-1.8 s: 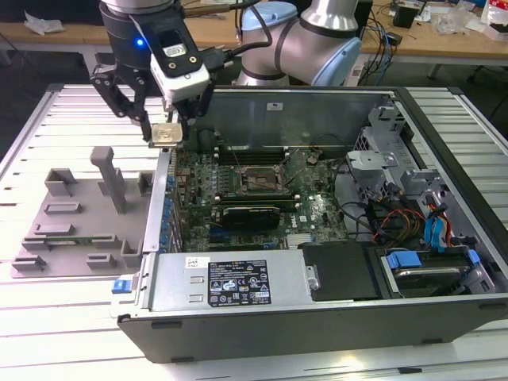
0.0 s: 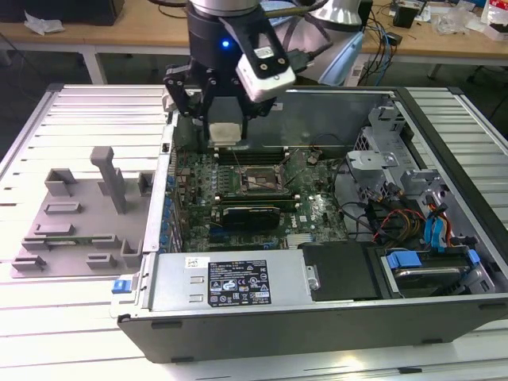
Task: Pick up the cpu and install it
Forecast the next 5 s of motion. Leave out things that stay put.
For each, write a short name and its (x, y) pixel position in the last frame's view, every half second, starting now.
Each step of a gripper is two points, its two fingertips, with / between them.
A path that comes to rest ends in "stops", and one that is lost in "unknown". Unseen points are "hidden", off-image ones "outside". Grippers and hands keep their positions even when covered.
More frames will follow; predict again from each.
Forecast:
silver square CPU: (225, 133) (240, 133) (258, 133) (277, 133) (291, 134) (288, 138) (285, 142) (284, 146) (283, 148) (282, 150) (280, 152)
gripper: (238, 140)/(207, 141) (257, 140)/(226, 140) (274, 140)/(244, 140) (292, 139)/(262, 140) (309, 139)/(279, 139) (306, 141)/(276, 142) (299, 146)/(269, 147) (297, 151)/(268, 152) (296, 153)/(267, 154) (295, 156)/(267, 157) (293, 157)/(266, 158)

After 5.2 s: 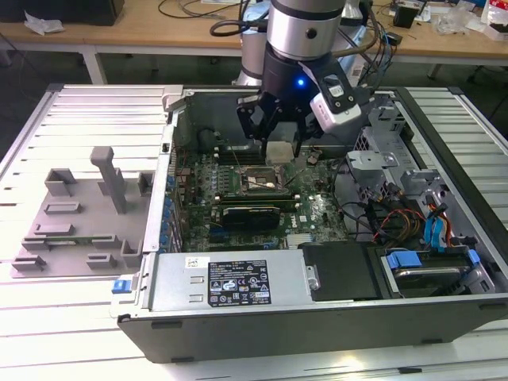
silver square CPU: (279, 152) (275, 148) (268, 149) (263, 151) (259, 153) stops
gripper: (292, 156)/(265, 157) (287, 151)/(261, 152) (280, 153)/(254, 153) (275, 153)/(250, 154) (271, 156)/(246, 157) (271, 156)/(246, 157) (271, 156)/(246, 157) (271, 156)/(246, 157) (271, 157)/(246, 157) (272, 159)/(247, 156) (273, 161)/(249, 155)

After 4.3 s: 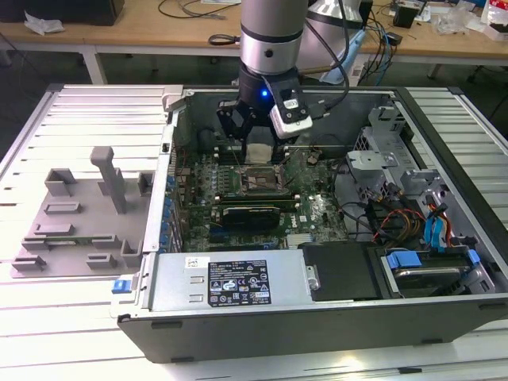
gripper: (272, 158)/(247, 156) (272, 160)/(248, 155) (273, 162)/(249, 154) (273, 163)/(250, 154) (273, 164)/(252, 153) (273, 166)/(254, 153) (272, 166)/(254, 153) (271, 168)/(257, 153) stops

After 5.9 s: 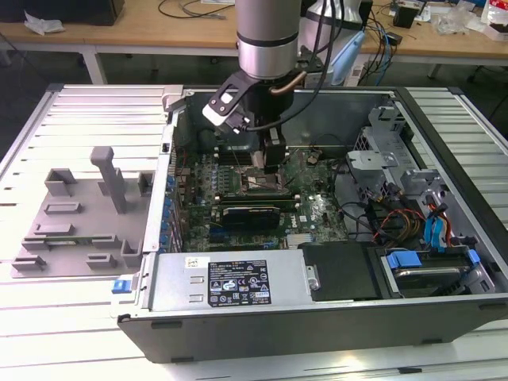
silver square CPU: (264, 159) (263, 160) (263, 161) (261, 162) (260, 164) (260, 166) (260, 168) (260, 169) (260, 170) (261, 173) (261, 175)
gripper: (270, 173)/(265, 155) (269, 175)/(265, 157) (268, 176)/(264, 158) (265, 175)/(262, 158) (264, 177)/(261, 160) (264, 179)/(261, 162) (265, 180)/(261, 163) (264, 181)/(261, 164) (265, 181)/(262, 164) (265, 184)/(262, 167) (265, 187)/(262, 170)

